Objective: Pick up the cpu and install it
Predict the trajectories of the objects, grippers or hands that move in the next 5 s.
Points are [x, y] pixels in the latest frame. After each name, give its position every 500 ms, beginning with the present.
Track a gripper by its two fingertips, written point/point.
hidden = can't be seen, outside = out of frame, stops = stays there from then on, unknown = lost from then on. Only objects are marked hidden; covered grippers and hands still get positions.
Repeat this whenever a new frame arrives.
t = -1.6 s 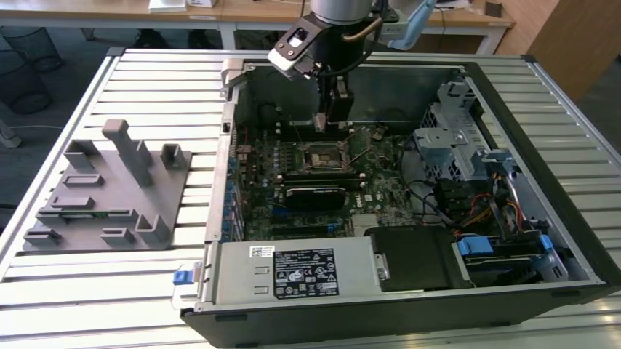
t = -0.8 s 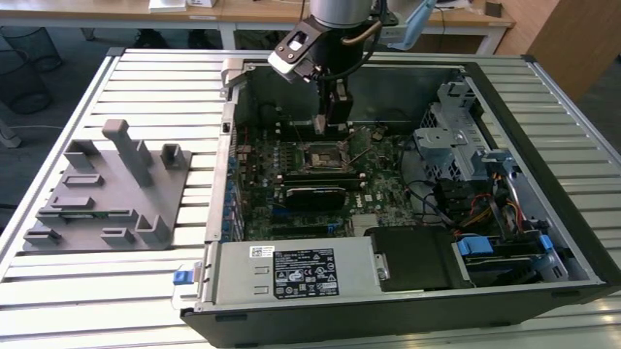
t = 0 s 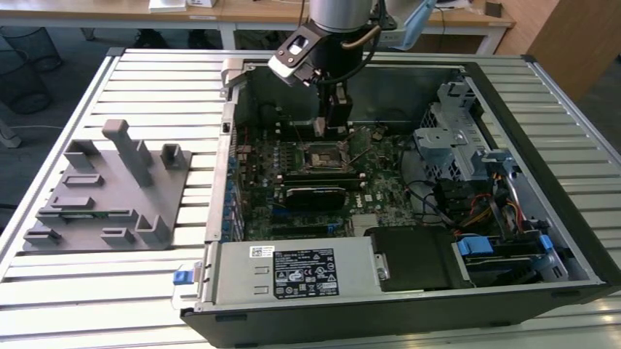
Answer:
silver square CPU: [326, 126] [326, 128] [326, 130] [326, 134] [325, 137] [325, 138] [325, 139] [324, 139] stops
gripper: [329, 141]/[324, 124] [329, 143]/[324, 126] [328, 145]/[324, 128] [328, 149]/[323, 132] [327, 152]/[323, 135] [327, 153]/[323, 136] [327, 153]/[323, 136] [326, 155]/[323, 138] stops

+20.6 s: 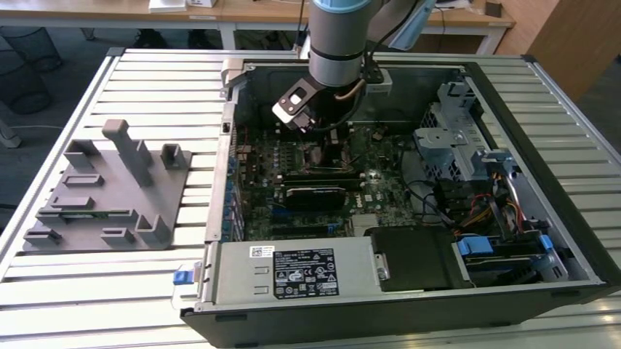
gripper: [325, 169]/[322, 153] [325, 169]/[322, 151] [326, 168]/[322, 149] [325, 165]/[323, 149] [325, 161]/[323, 152] [324, 156]/[324, 156] stops

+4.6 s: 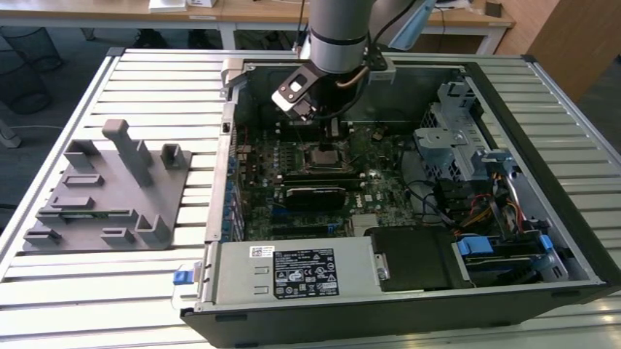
gripper: [324, 153]/[324, 153] [324, 153]/[324, 152] [325, 150]/[325, 150] [325, 148]/[325, 148] [325, 146]/[325, 146] [326, 143]/[326, 142] [326, 141]/[326, 140] [326, 143]/[326, 143] [327, 143]/[326, 143] [327, 139]/[327, 138] [328, 136]/[328, 136]

